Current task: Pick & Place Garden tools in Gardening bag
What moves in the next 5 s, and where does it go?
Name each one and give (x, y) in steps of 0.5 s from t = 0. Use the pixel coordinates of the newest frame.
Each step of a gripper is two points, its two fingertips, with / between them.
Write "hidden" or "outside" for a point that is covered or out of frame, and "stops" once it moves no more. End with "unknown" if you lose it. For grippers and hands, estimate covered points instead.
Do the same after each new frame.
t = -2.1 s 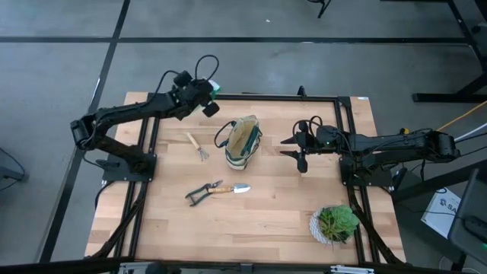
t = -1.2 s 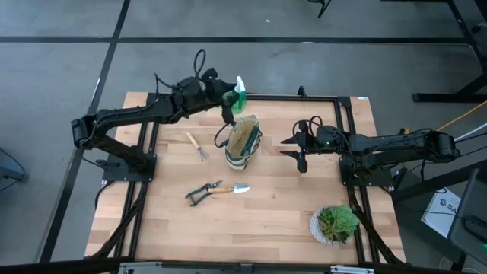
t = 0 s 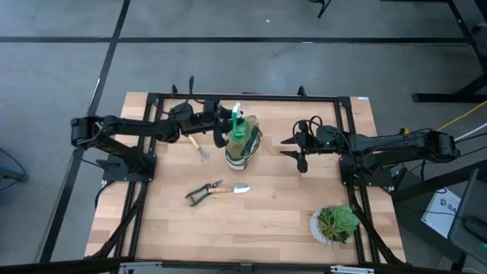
green spray bottle: (238, 128) (243, 132) (243, 133) (244, 135) (244, 136) (244, 136) (244, 137) (244, 141) stops
robot's left gripper: (243, 113)/(244, 119) (246, 115)/(248, 120) (244, 115)/(247, 120) (244, 121)/(248, 126) (250, 125)/(253, 131) (250, 123)/(253, 130) (246, 117)/(251, 127) (240, 125)/(244, 135) (229, 119)/(233, 130) (211, 122)/(216, 132) (200, 131)/(204, 141)

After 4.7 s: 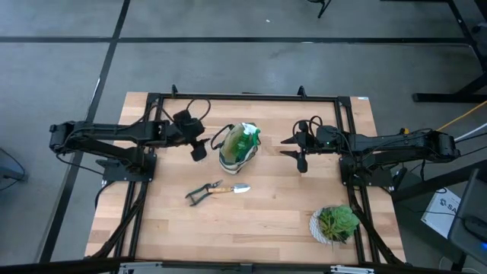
wooden-handled hand rake: (198, 147) hidden (198, 147) (198, 147) (198, 147) hidden hidden hidden (197, 117) (195, 111) (198, 110)
robot's left gripper: (205, 128)/(209, 138) (197, 133)/(201, 143) (196, 136)/(196, 147) (196, 137)/(192, 147) (195, 142)/(192, 150) (192, 147)/(192, 150) (194, 143)/(194, 145) (196, 129)/(196, 132) (201, 116)/(202, 118) (202, 108)/(204, 111) (206, 110)/(208, 113)

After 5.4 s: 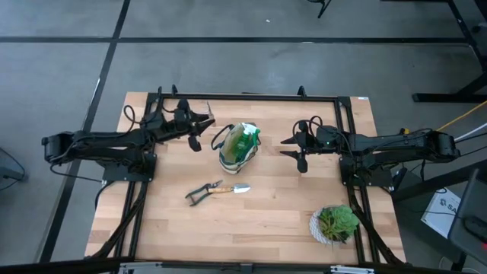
wooden-handled hand rake: (207, 115) (218, 120) (230, 125) (238, 131) (239, 134) (241, 133) (242, 131) (241, 131) (240, 132) (240, 139) (241, 151)
robot's left gripper: (214, 116)/(215, 119) (226, 121)/(226, 125) (236, 126)/(237, 130) (241, 137)/(242, 140) (242, 137)/(243, 140) (247, 135)/(247, 138) (246, 133)/(247, 136) (242, 135)/(243, 138) stops

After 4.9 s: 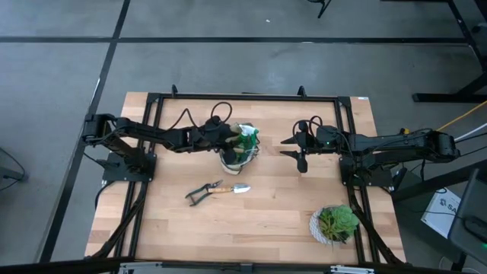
robot's left gripper: (239, 135)/(242, 140) (240, 130)/(243, 138) (236, 130)/(238, 138) (234, 142)/(235, 149) (232, 166)/(232, 174) (229, 188)/(229, 196) (229, 193)/(229, 200) (222, 191)/(223, 198) (221, 191)/(222, 198) (220, 193)/(222, 199) (211, 201)/(213, 207)

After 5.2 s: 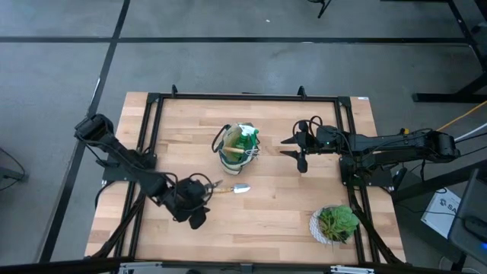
green pruning shears: (203, 193) (203, 193) (203, 193) (204, 193) (209, 192) (215, 192) (225, 193) (239, 193) (244, 189) (249, 176) (252, 150)
wooden-handled trowel: (230, 189) (230, 189) (230, 189) (231, 190) (232, 193) stops
robot's left gripper: (207, 204)/(209, 210) (203, 196)/(206, 203) (201, 197)/(205, 203) (200, 194)/(204, 200) (201, 197)/(202, 198) (206, 196)/(206, 197) (220, 197)/(220, 198) (234, 200)/(234, 201) (241, 193)/(240, 195) (247, 182)/(246, 184) (251, 155)/(251, 156)

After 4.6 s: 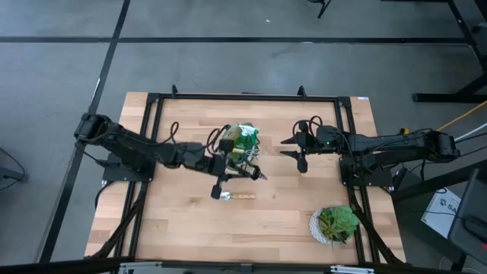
green pruning shears: (250, 170) (253, 143) (249, 128) (245, 130) (240, 130) (239, 130) (237, 131) (235, 133) (232, 136) stops
robot's left gripper: (249, 175)/(248, 177) (251, 149)/(251, 150) (248, 134)/(248, 135) (244, 139)/(244, 140) (238, 142)/(239, 143) (236, 138)/(237, 139) (236, 136)/(237, 138) (234, 134)/(237, 136) (239, 138)/(242, 142) (246, 153)/(247, 160) (246, 170)/(245, 177)

